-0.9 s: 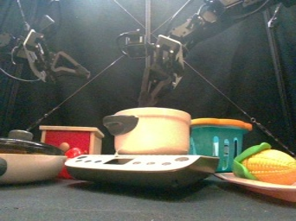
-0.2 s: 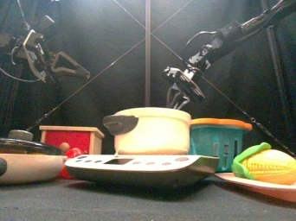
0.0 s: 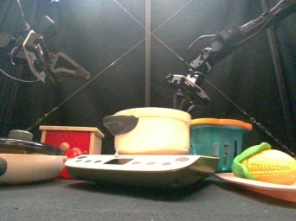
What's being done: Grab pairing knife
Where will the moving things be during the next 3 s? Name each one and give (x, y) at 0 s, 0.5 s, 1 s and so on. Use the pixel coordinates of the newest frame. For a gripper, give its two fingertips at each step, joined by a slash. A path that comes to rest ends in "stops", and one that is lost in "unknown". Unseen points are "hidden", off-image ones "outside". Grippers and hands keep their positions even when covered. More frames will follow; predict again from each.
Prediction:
robot's right gripper: (170, 113)/(178, 119) (179, 127)/(188, 131) (181, 142)/(190, 145) (182, 151)/(195, 154) (183, 154)/(196, 156) (189, 162)/(199, 163) (193, 165)/(202, 166)

